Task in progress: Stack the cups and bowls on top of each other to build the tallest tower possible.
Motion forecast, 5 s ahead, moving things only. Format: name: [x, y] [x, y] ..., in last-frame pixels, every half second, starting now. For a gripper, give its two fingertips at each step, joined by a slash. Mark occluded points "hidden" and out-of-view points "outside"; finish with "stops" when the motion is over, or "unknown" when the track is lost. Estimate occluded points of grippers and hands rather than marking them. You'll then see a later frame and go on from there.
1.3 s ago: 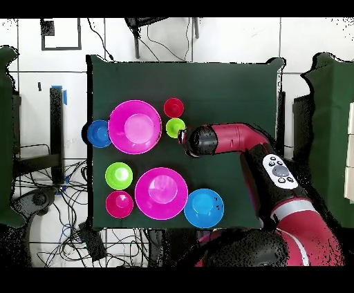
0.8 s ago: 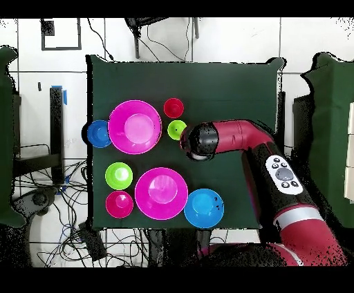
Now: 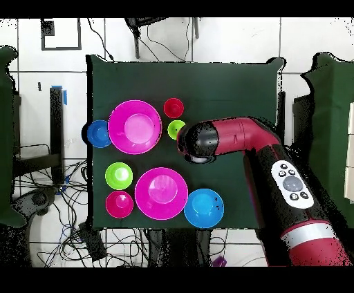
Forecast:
small lime green cup: [177, 130] [177, 130] [177, 130] [177, 130] [177, 130] [177, 130] [177, 130] [177, 131] [178, 133] [180, 137] [180, 136]
gripper: [190, 146]/[201, 145] [182, 128]/[193, 127] [179, 126]/[191, 125] [177, 130]/[188, 129] [177, 133]/[188, 131] [178, 133]/[189, 131] [181, 132]/[192, 130] [181, 135]/[192, 133] [179, 138]/[190, 136] [184, 144]/[194, 142] [185, 144]/[194, 142]

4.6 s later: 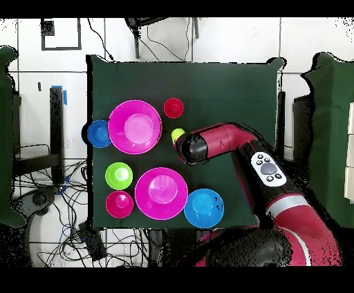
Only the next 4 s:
small lime green cup: [180, 138] [180, 135] [181, 133] [185, 135] [185, 138] [183, 139] [169, 125] [153, 113] [147, 117]
gripper: [185, 145]/[195, 143] [189, 142]/[190, 141] [190, 138]/[191, 138] [195, 135]/[195, 135] [202, 141]/[202, 141] [195, 139]/[195, 139] [181, 126]/[181, 126] [164, 113]/[164, 113] [159, 119]/[159, 119]

